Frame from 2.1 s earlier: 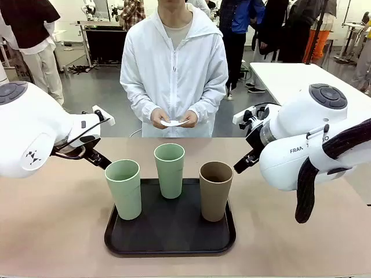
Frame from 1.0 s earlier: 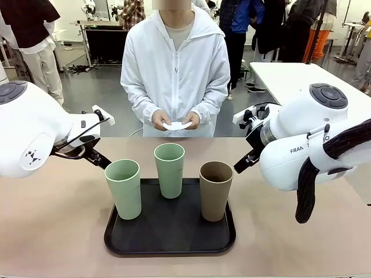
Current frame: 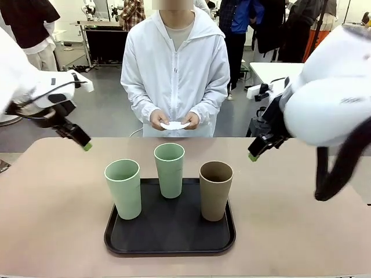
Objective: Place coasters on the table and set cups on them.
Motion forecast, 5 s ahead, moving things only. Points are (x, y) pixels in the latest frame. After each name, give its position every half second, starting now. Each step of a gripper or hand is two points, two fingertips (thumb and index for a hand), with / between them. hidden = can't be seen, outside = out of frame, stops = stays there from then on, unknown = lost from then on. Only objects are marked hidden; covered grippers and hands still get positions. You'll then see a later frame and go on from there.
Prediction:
white scalloped coaster: (175, 125) (175, 124) (174, 124) (174, 123) (173, 122) (175, 122) (178, 122) (220, 137) (288, 162) stops
white scalloped coaster: (174, 126) (174, 125) (174, 124) (173, 124) (173, 123) (174, 123) (174, 123) (173, 121) (173, 118) (172, 118) (166, 113)
white scalloped coaster: (174, 126) (174, 125) (174, 124) (173, 124) (173, 123) (174, 123) (174, 123) (173, 121) (173, 118) (172, 118) (166, 114)
hand on the left: (168, 124)/(167, 128) (168, 123)/(167, 127) (167, 123)/(166, 127) (167, 122)/(166, 126) (166, 121)/(165, 126) (167, 121)/(166, 125) (167, 121)/(168, 125) (167, 119)/(170, 124) (166, 115)/(174, 122) (165, 115)/(173, 121) (159, 112)/(167, 117)
hand on the right: (182, 123)/(182, 127) (182, 122)/(182, 127) (182, 122)/(182, 126) (181, 121)/(181, 126) (181, 120)/(181, 125) (182, 120)/(182, 125) (186, 119)/(184, 124) (226, 133)/(225, 134) (288, 156)/(292, 152) (288, 155)/(294, 151) (226, 128)/(227, 133)
robot's left gripper: (92, 146)/(72, 133) (58, 162)/(37, 147) (71, 155)/(54, 148) (45, 122)/(51, 141) (2, 132)/(8, 159) outside stops
robot's right gripper: (271, 146)/(249, 157) (301, 155)/(275, 168) (295, 154)/(270, 157) (315, 136)/(312, 110) (354, 156)/(358, 126) (361, 171)/(364, 141) (364, 174)/(366, 144) stops

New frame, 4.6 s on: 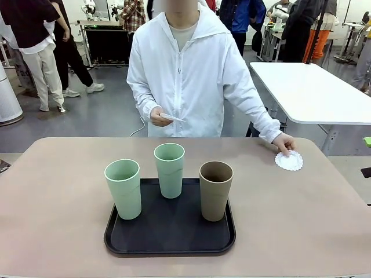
white scalloped coaster: (172, 118) (165, 112) (158, 111) (155, 113) (160, 114) (166, 115) (169, 116) stops
white scalloped coaster: (172, 118) (165, 113) (158, 112) (155, 114) (160, 115) (166, 116) (169, 116) stops
hand on the left: (165, 115)/(173, 121) (158, 112)/(166, 116) (152, 112)/(159, 116) (149, 114)/(156, 117) (153, 114)/(160, 117) (159, 115)/(166, 118) (162, 116)/(169, 119) stops
hand on the right: (288, 155)/(294, 151) (211, 122)/(210, 128) (171, 112)/(167, 118) (165, 114)/(161, 117) (170, 114)/(165, 117) (176, 115)/(172, 118) (179, 115)/(174, 118) stops
robot's right gripper: (363, 174)/(365, 144) (363, 174)/(365, 144) (363, 173)/(365, 144) (333, 139)/(325, 135) (288, 149)/(280, 163) (281, 151)/(274, 165) (272, 147)/(271, 165) (253, 158)/(260, 180) (249, 173)/(258, 194) (244, 173)/(254, 194) (230, 171)/(239, 191)

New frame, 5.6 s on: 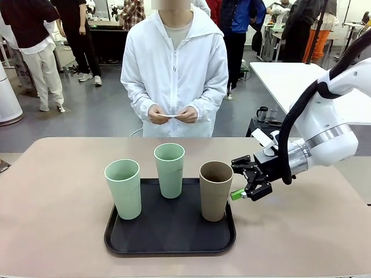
brown cup: (215, 191) (215, 191) (214, 189) (212, 188) (211, 186) (226, 156) (246, 129) (281, 116) (310, 107) (320, 105) (314, 110)
robot's right gripper: (221, 177)/(231, 196) (216, 182)/(226, 201) (208, 185)/(219, 204) (204, 189)/(211, 202) (204, 185)/(214, 202) (220, 151)/(226, 168) (232, 132)/(236, 149) (261, 120)/(262, 134) (309, 107)/(307, 117) (313, 107)/(311, 116) (312, 107)/(310, 116)

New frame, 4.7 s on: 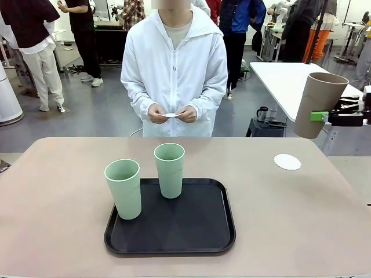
brown cup: (319, 105) (312, 114) (304, 123) (300, 130) (297, 136) (296, 139) (295, 142) stops
robot's right gripper: (312, 107)/(310, 116) (310, 108)/(307, 116) (301, 121)/(298, 129) (298, 130)/(296, 139) (294, 136)/(292, 145) (291, 139)/(289, 148) (292, 141)/(290, 151) (293, 142)/(291, 152) (296, 146)/(293, 156) (304, 153)/(301, 161) (332, 151)/(320, 156)

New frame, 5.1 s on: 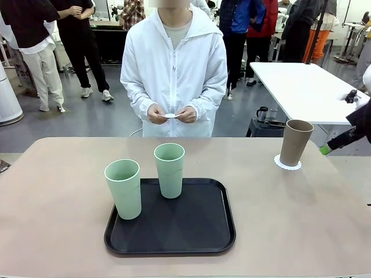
white scalloped coaster: (170, 115) (170, 115) (170, 115) (170, 115) (170, 116) (169, 116) (169, 116) (168, 117) (138, 130) (100, 146) (62, 162)
hand on the left: (163, 115)/(169, 118) (163, 115)/(169, 118) (163, 115)/(168, 118) (163, 115)/(168, 118) (163, 115)/(167, 119) (162, 115)/(166, 119) (162, 116)/(165, 120) (161, 116)/(165, 120) (132, 128)/(133, 130) (96, 143)/(93, 142) (60, 158)/(53, 154)
hand on the right: (177, 114)/(174, 118) (177, 114)/(174, 118) (177, 114)/(175, 118) (177, 114)/(175, 118) (177, 114)/(173, 119) (177, 114)/(173, 119) (176, 115)/(173, 120) (176, 115)/(173, 120) (176, 113)/(172, 118) (176, 110)/(171, 115) (177, 107)/(170, 112)
robot's right gripper: (336, 148)/(322, 153) (338, 122)/(318, 129) (341, 120)/(318, 125) (339, 119)/(316, 124) (339, 119)/(316, 124) (365, 112)/(356, 97) outside outside outside stops

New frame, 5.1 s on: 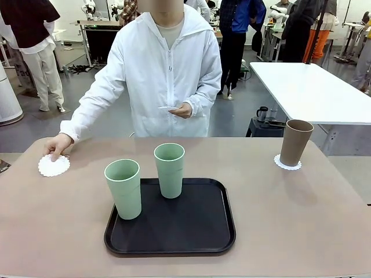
white scalloped coaster: (169, 108) (169, 109) (164, 113) (162, 114) (162, 114) (166, 113) (170, 113) (175, 113) stops
hand on the left: (53, 160)/(45, 156) (54, 163)/(43, 157) (146, 114)/(148, 122) (156, 112)/(159, 115) (157, 112)/(159, 115) (162, 111)/(163, 115) (166, 111)/(167, 115) (170, 111)/(171, 115) stops
hand on the right: (177, 107)/(169, 111) (177, 107)/(169, 112) (173, 111)/(165, 115) (167, 112)/(161, 116) (168, 112)/(161, 116) (172, 111)/(165, 116) (175, 111)/(168, 116) (179, 111)/(172, 115) stops
robot's left gripper: outside outside outside outside (24, 141)/(21, 144) (52, 149)/(54, 140) (64, 158)/(69, 143) (62, 158)/(66, 143) (76, 168)/(84, 148) (74, 176)/(89, 156) (72, 181)/(88, 162)

